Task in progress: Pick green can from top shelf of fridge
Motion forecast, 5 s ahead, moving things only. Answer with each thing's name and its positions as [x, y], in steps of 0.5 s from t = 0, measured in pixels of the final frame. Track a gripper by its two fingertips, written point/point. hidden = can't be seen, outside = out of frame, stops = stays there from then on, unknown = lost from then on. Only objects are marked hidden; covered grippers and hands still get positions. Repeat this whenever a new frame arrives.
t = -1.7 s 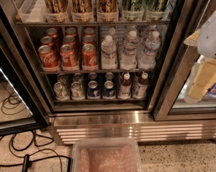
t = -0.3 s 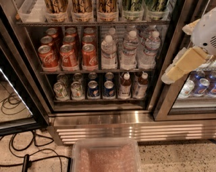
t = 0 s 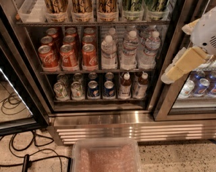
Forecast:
robot gripper: [164, 80]/[183, 29] [155, 70]/[185, 20] [146, 55]/[187, 10] [143, 44]/[189, 12] [141, 37]/[189, 11] [138, 32]/[186, 9] [138, 26]/[182, 6] [139, 21]/[179, 2] [139, 24]/[181, 2] [136, 20]/[174, 1] [136, 19]/[174, 2]

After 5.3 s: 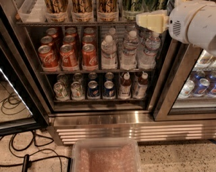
robot gripper: [137, 19]/[176, 3] [144, 27]/[185, 11] [144, 32]/[188, 17] [144, 27]/[183, 14] [142, 24]/[179, 11] [140, 21]/[178, 8] [141, 22]/[182, 8] [142, 19]/[180, 7] [142, 18]/[181, 7] [143, 19]/[181, 8] [143, 19]/[183, 8]

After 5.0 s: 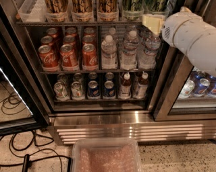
robot gripper: [143, 19]/[183, 8] [142, 20]/[180, 9] [143, 19]/[181, 8] [146, 13]/[184, 2] [150, 14]/[182, 5] [152, 13]/[176, 5] [145, 9]/[168, 2] [139, 9]/[162, 2] [138, 9]/[163, 1] [140, 8]/[168, 1] [140, 7]/[170, 1]

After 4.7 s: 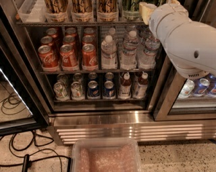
robot gripper: [141, 7]/[170, 1] [139, 7]/[171, 1] [138, 6]/[171, 0] [137, 4]/[168, 0] [140, 3]/[167, 0] [143, 2]/[169, 0] [144, 2]/[169, 0] [145, 2]/[169, 1] [147, 3]/[169, 1] stops

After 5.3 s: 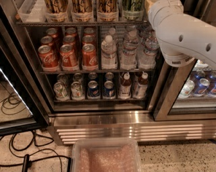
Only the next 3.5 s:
green can: hidden hidden hidden hidden [158, 1] [161, 10] [164, 19] [157, 20]
robot gripper: [146, 3]/[168, 2] [146, 3]/[168, 1] [146, 0]/[170, 0] outside [148, 0]/[173, 0] [150, 9]/[176, 3] [152, 17]/[179, 6] [146, 19]/[172, 5]

